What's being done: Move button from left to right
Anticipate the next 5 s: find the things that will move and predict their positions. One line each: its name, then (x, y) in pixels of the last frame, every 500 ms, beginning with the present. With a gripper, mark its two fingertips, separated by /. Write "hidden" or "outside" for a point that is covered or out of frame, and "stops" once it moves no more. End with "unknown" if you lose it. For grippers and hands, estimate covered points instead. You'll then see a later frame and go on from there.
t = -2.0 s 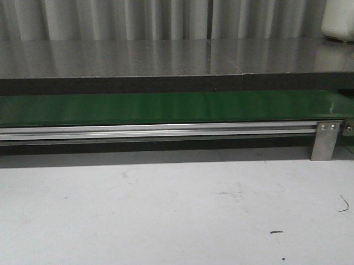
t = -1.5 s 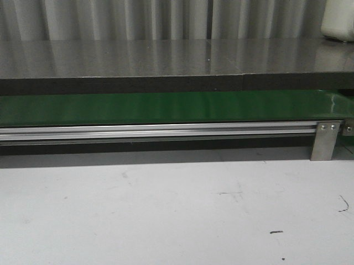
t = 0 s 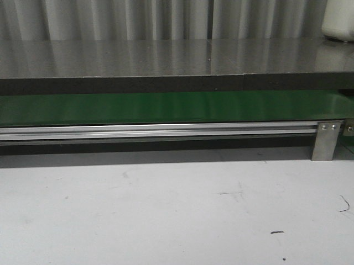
black push button with orange cap: hidden hidden hidden hidden hidden (5, 100) (22, 102) (38, 103) (61, 102) (82, 102) (103, 101)

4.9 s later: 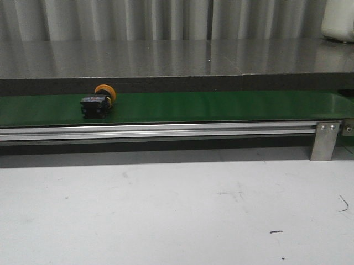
black push button with orange cap: (98, 102) (119, 101) (141, 101) (163, 100) (185, 99) (206, 99) (227, 98) (249, 98) (270, 97) (293, 96) (313, 94)

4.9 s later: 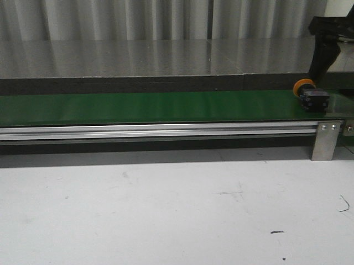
black push button with orange cap: (312, 96) (318, 88) (324, 80) (329, 74) hidden hidden hidden hidden hidden hidden hidden
right gripper: (312, 83)/(353, 85) (314, 82)/(350, 83) (316, 80)/(347, 80) (318, 79)/(344, 78) outside outside outside outside outside outside outside

